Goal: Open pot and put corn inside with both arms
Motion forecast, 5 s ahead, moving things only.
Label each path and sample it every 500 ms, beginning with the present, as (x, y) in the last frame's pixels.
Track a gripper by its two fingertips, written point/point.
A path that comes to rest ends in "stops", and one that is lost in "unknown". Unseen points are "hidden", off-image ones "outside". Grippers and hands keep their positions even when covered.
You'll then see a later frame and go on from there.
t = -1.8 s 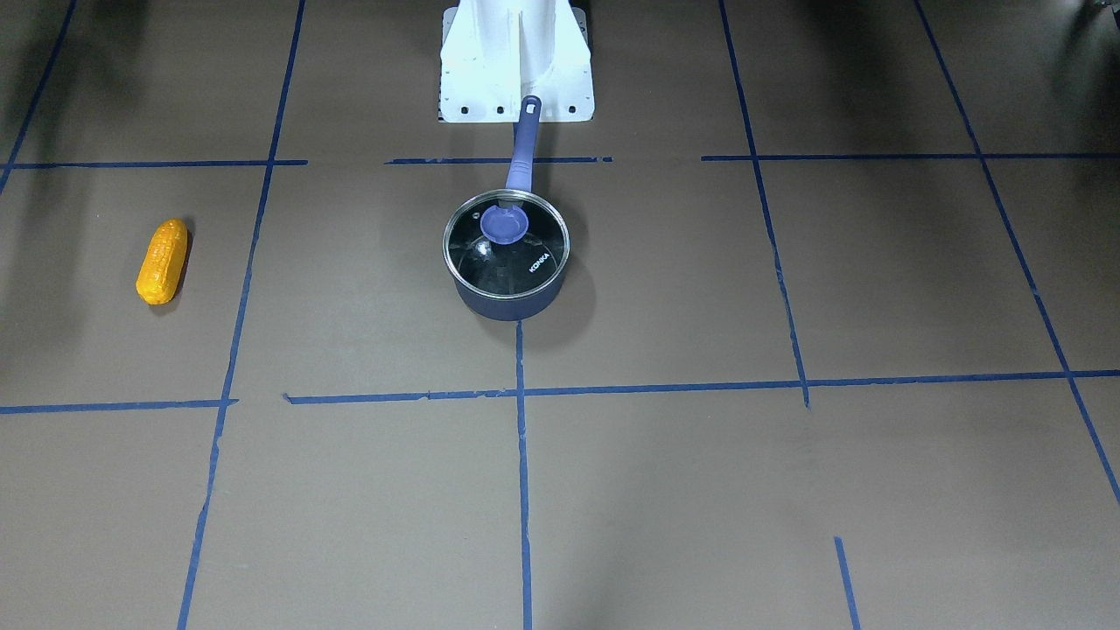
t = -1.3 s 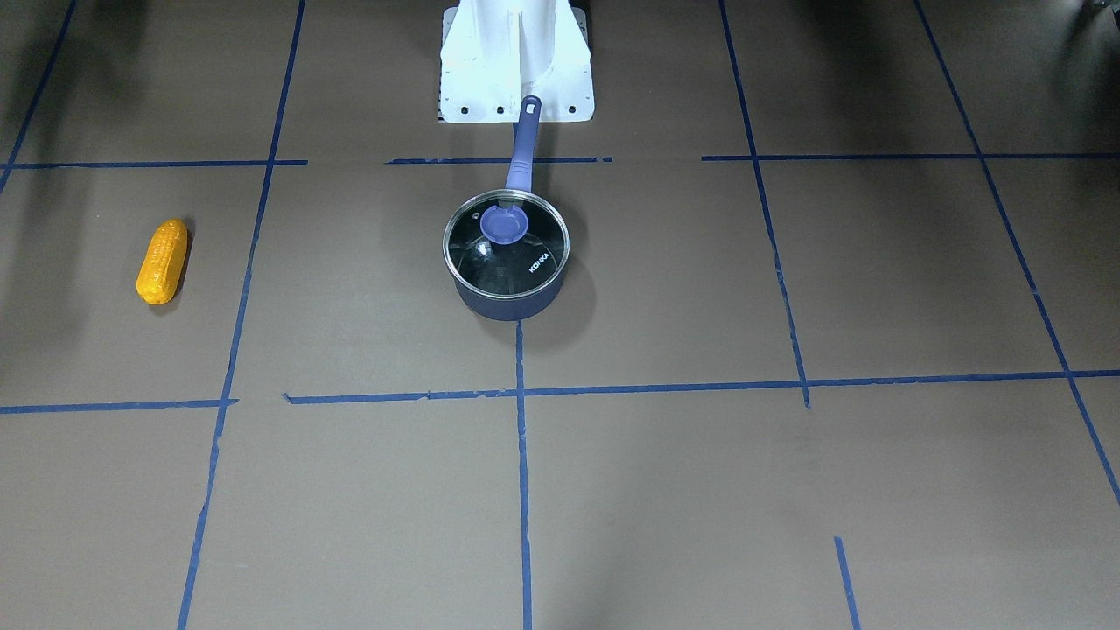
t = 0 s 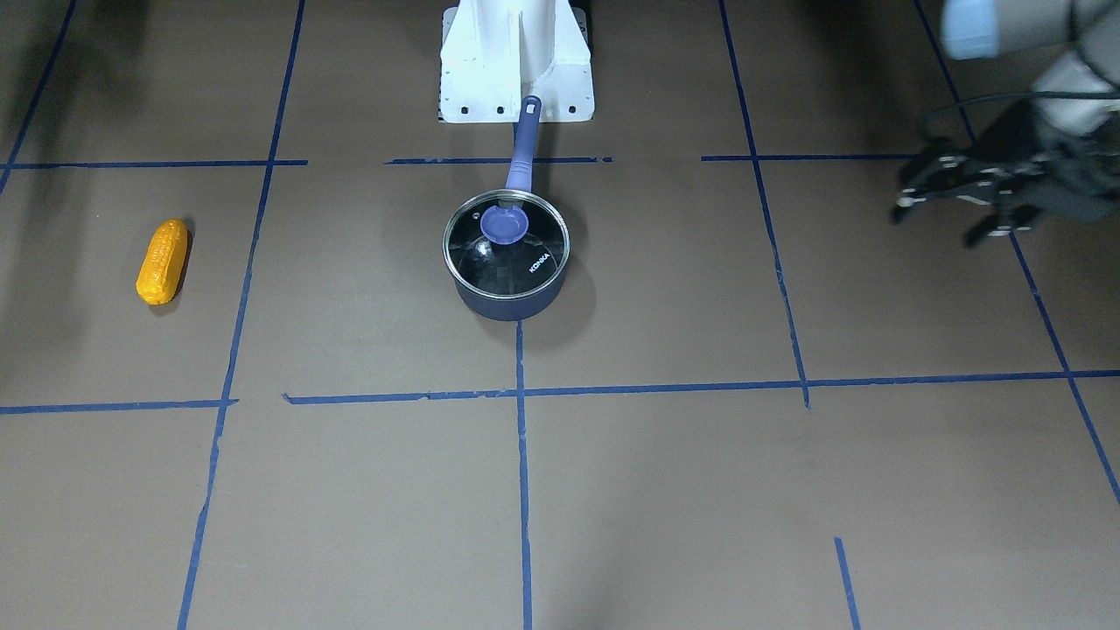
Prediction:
glass lid with blue knob: (506, 241) (506, 241) (506, 241) (506, 242) (507, 243) (507, 242) (507, 235) (539, 231) (636, 231) (682, 252) (701, 263)
robot's left gripper: (969, 245)/(899, 222) (739, 218)/(669, 208) (590, 213)/(520, 209) (546, 225)/(479, 225) (541, 228)/(479, 230) (530, 223)/(482, 224) (524, 218)/(482, 218) (545, 200)/(501, 198) (660, 214)/(617, 206) (723, 244)/(684, 236) (721, 254)/(684, 247)

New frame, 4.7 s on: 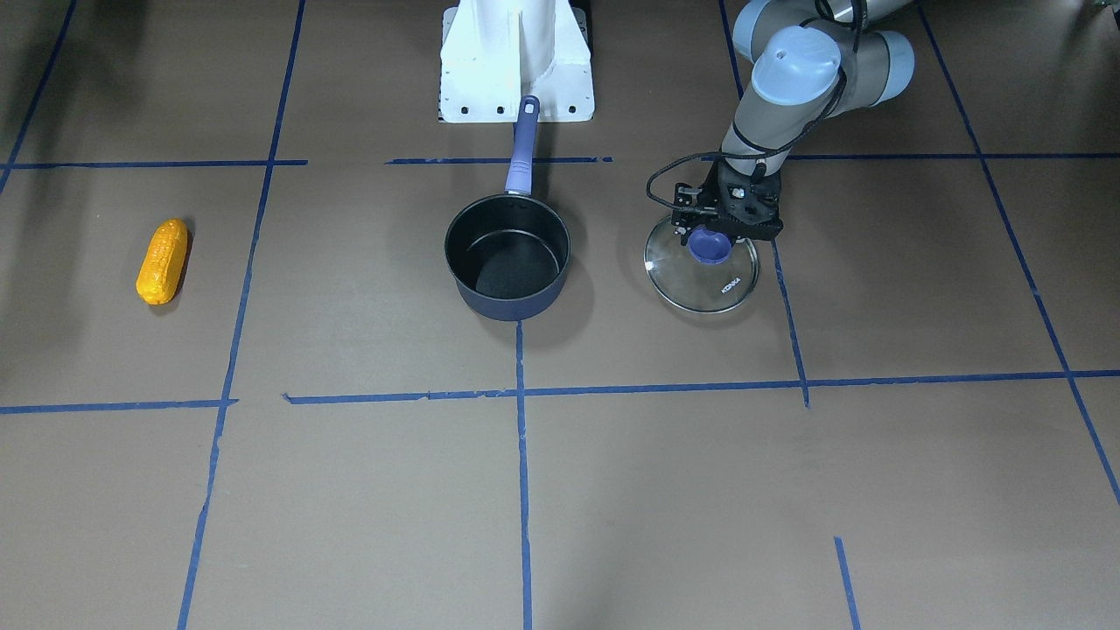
yellow corn cob: (163, 261) (163, 261) (163, 261) (163, 261) (163, 261) (163, 261) (163, 261) (163, 261) (164, 261) (267, 257) (377, 252)
robot's left gripper: (723, 250)/(685, 243) (720, 254)/(681, 247) (752, 251)/(693, 237) (960, 273)/(889, 252) outside/(1117, 225) outside outside stops
robot's right gripper: outside outside outside outside outside (3, 271)/outside (148, 281)/(82, 286) (190, 264)/(128, 269) (187, 263)/(154, 266) (218, 258)/(194, 262) (364, 257)/(337, 261)

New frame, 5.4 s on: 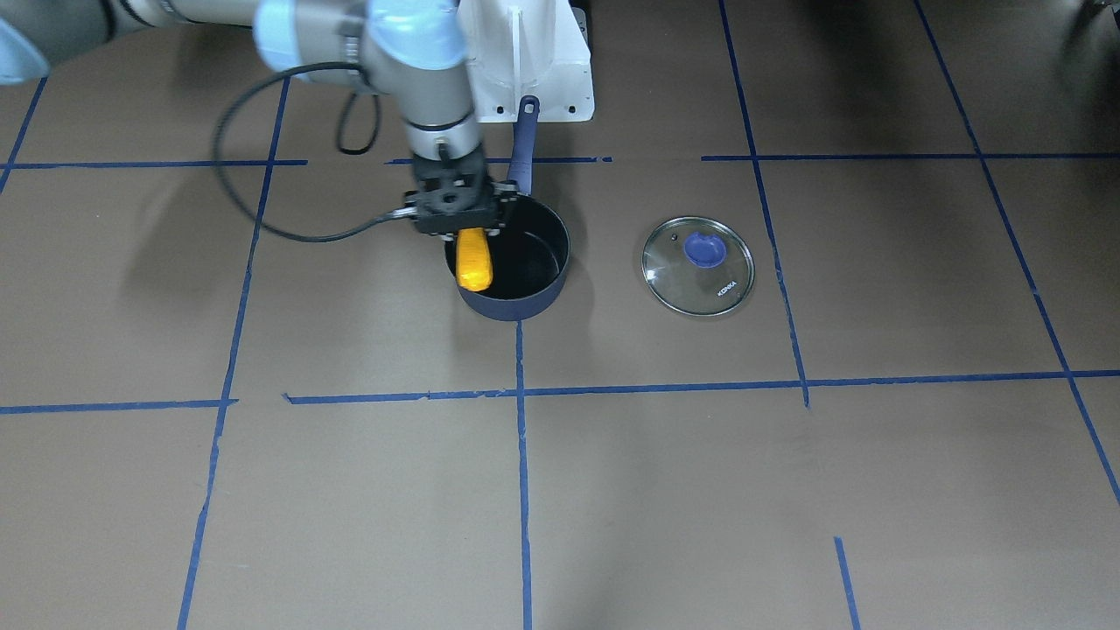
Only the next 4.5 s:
yellow corn cob: (471, 248) (495, 257) (511, 263) stops
robot's right gripper: (484, 247)/(458, 250) (518, 237)/(492, 240) (531, 237)/(466, 241) (382, 310)/(306, 318) outside outside outside stops

